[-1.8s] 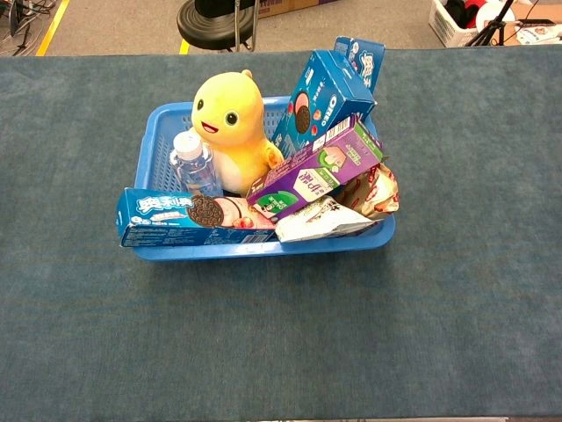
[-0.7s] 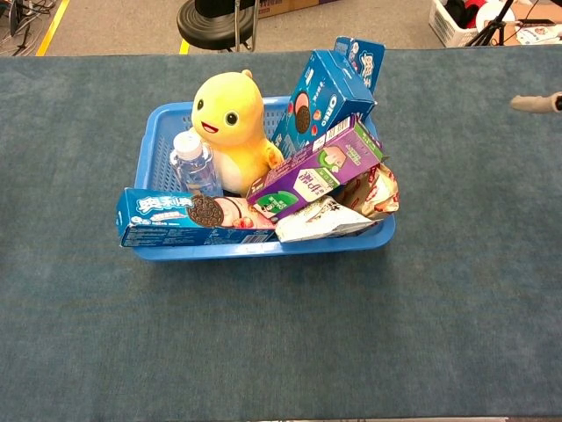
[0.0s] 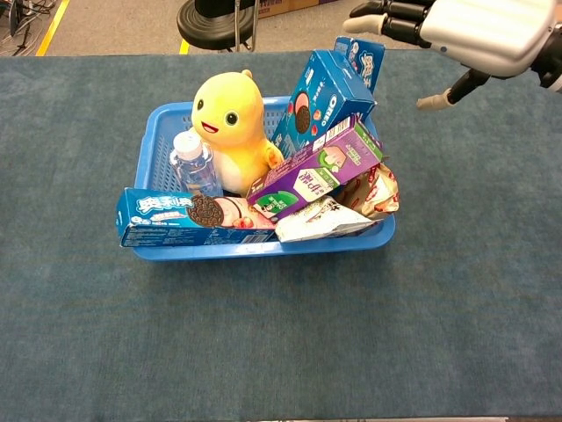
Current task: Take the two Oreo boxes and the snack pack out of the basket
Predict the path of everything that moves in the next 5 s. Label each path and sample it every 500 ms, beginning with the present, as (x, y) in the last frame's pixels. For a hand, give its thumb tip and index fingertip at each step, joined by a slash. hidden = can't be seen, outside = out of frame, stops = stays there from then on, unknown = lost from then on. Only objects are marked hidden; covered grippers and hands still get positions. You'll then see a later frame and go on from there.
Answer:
large blue Oreo box: (320, 117) (320, 117) (320, 117) (317, 115) (320, 116) (325, 108) (334, 82) (356, 45) (383, 8) (416, 18) (463, 75)
white and black robot hand: (419, 105)/(345, 25) (387, 110)/(310, 50) (356, 114)/(274, 55) (350, 112)/(270, 58) (356, 107)/(307, 72) (362, 94)/(325, 66) (377, 64)/(337, 31) outside outside outside (537, 63)/(479, 24)

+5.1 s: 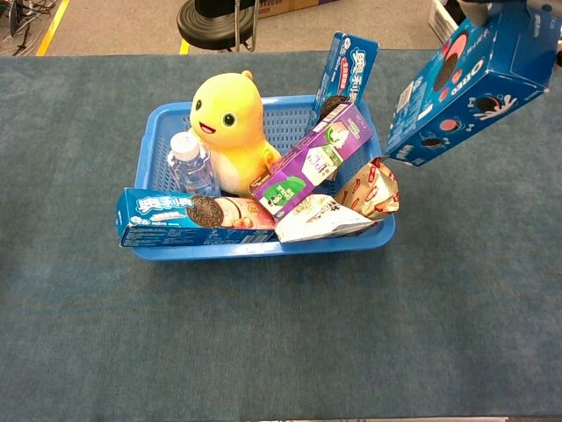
large blue Oreo box: (472, 87) (494, 133) (481, 148) (516, 210) (528, 237) stops
white and black robot hand: (537, 63)/(479, 24) (555, 105)/(506, 80) (550, 127)/(450, 24) (534, 78)/(467, 4) (472, 52)/(431, 0) (417, 39)/(383, 0) (376, 48)/(353, 0) (342, 60)/(323, 0) (329, 46)/(314, 0) (342, 68)/(331, 11) (350, 70)/(344, 30)

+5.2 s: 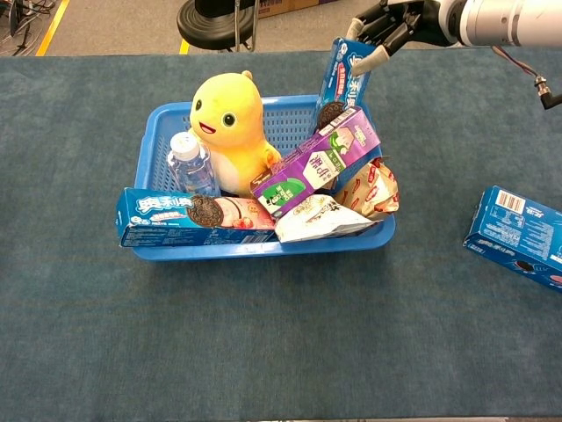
slim blue and white Oreo box: (336, 110) (341, 64) (388, 30) (461, 25) (507, 116) (449, 135) stops
white and black robot hand: (353, 71)/(350, 38) (367, 15)/(364, 0) outside outside (540, 0)/(515, 11) outside (441, 118)/(356, 46) (427, 184)/(337, 127) (423, 199)/(345, 155) (410, 206)/(351, 176) (393, 205)/(363, 184)

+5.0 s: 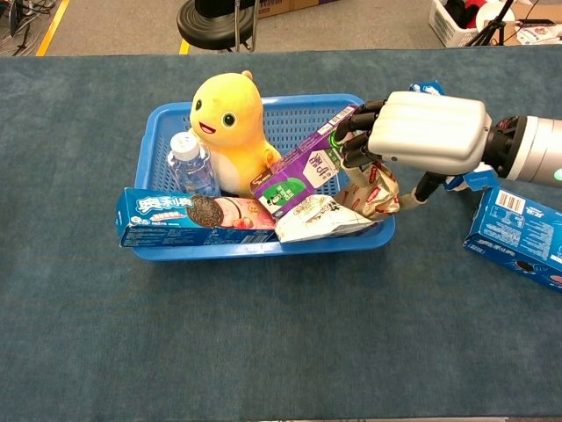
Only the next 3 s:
slim blue and white Oreo box: (449, 135) (449, 135) (449, 135) (449, 135) (451, 133) (456, 127) (457, 126)
gold and red snack pack: (365, 194) (370, 191) (372, 137) (425, 86) (479, 118) (463, 214) (460, 233)
purple carton: (315, 163) (313, 162) (299, 159) (299, 172) stops
white and black robot hand: (393, 205)/(363, 184) (395, 201)/(393, 177) (401, 146)/(407, 114) (456, 94)/(465, 60) (521, 94)/(515, 56) (545, 117)/(504, 68) outside

